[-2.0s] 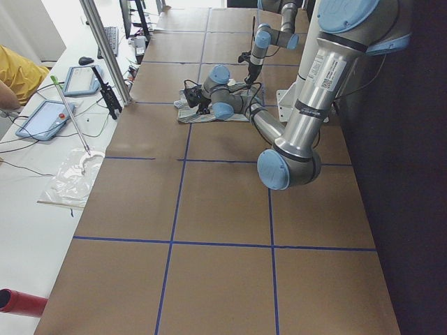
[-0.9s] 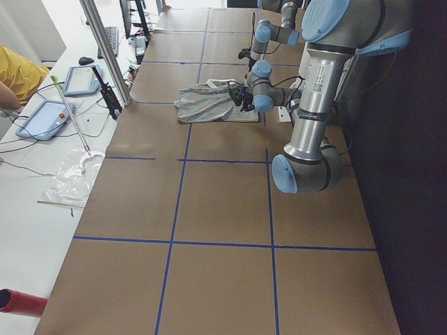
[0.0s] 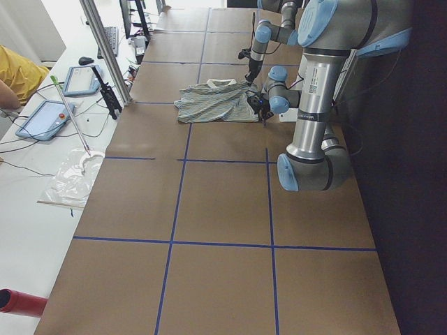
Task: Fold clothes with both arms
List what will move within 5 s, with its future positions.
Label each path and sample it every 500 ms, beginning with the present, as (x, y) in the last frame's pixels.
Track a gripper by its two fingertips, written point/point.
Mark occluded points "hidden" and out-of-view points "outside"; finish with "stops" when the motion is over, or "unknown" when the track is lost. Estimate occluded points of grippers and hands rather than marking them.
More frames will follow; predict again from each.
robot's left gripper: (262, 122)/(257, 116) (260, 123)/(255, 117) (259, 122)/(255, 116) (257, 122)/(253, 117) (255, 113)/(255, 113) (262, 95)/(262, 94) (250, 90)/(250, 90) (223, 97)/(223, 97) (195, 110)/(194, 107) (181, 116)/(178, 109) (195, 106)/(195, 106)
robot's right gripper: (249, 87)/(250, 86) (250, 87)/(250, 86) (249, 87)/(250, 86) (249, 87)/(250, 86) (249, 86)/(250, 86) (253, 75)/(253, 75) (238, 68)/(239, 68) (213, 74)/(213, 74) (193, 86)/(194, 85) (176, 78)/(185, 75) (181, 72)/(192, 68)

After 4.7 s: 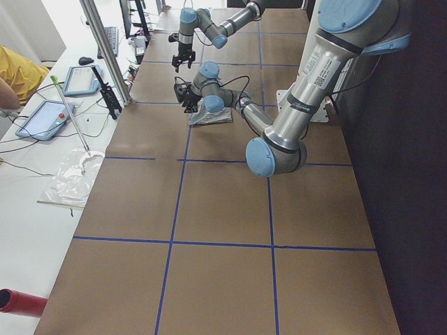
robot's left gripper: (185, 114)/(183, 108) (203, 105)/(203, 105) (207, 107)/(207, 107) (192, 110)/(192, 110) (176, 108)/(176, 108) (180, 111)/(180, 110) (186, 112)/(186, 112) (187, 110)/(187, 110) (187, 111)/(187, 111) (190, 120)/(190, 119) (190, 141)/(190, 141)
robot's right gripper: (177, 74)/(188, 70) (182, 71)/(193, 68) (183, 70)/(193, 67) (186, 74)/(196, 70) (189, 77)/(199, 73) (197, 86)/(206, 83) (199, 97)/(202, 96) (200, 102)/(200, 102) (184, 100)/(184, 100) (173, 83)/(173, 83) (181, 57)/(181, 57)

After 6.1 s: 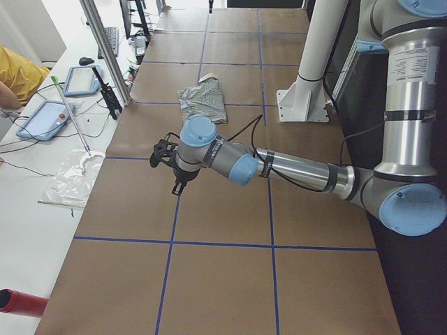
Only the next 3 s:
robot's left gripper: (182, 205)/(186, 197) (217, 243)/(221, 218) (227, 232)/(232, 209) (229, 226)/(235, 204) (226, 233)/(232, 211) (221, 242)/(225, 218) (222, 247)/(225, 222)
robot's right gripper: (219, 14)/(219, 10) (229, 16)/(228, 10) (236, 17)/(236, 12) (238, 18)/(237, 12) (235, 14)/(233, 9) stops

